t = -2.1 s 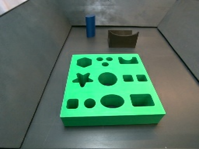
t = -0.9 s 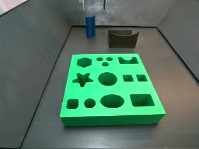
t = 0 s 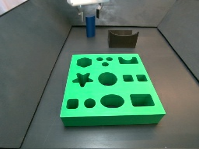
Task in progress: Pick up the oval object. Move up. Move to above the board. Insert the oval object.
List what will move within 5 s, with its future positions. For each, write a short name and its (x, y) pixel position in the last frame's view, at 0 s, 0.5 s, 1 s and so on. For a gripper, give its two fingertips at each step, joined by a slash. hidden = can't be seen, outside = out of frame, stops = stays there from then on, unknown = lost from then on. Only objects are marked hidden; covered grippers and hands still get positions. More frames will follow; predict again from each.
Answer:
blue oval peg: (90, 26) (91, 26) (91, 26) (91, 25) (90, 21) (90, 12) (87, 1) hidden hidden hidden hidden
gripper: (98, 18)/(84, 21) (96, 21)/(84, 25) (93, 22)/(88, 24) (93, 22)/(88, 24) (93, 17)/(88, 18) (92, 7)/(87, 8) outside outside outside outside outside

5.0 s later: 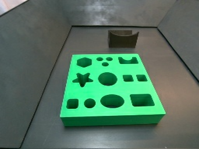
blue oval peg: hidden hidden hidden (95, 2) (102, 6) (107, 16) (110, 30) (117, 49) (116, 61) (117, 72) (119, 79)
gripper: outside outside outside outside outside (119, 0)/outside (124, 23)/(101, 22) (129, 43)/(106, 43) (126, 58)/(105, 58) (129, 68)/(110, 67) (126, 77)/(107, 76)

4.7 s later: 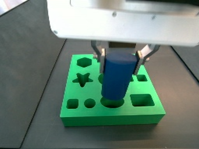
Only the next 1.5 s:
blue oval peg: (118, 76) (119, 81) (121, 87) (122, 92)
green board with shaped holes: (110, 91) (112, 91) (113, 91) (114, 91)
gripper: (128, 72)/(109, 71) (125, 82)/(107, 80) (128, 86)/(111, 85) (129, 93)/(113, 92)

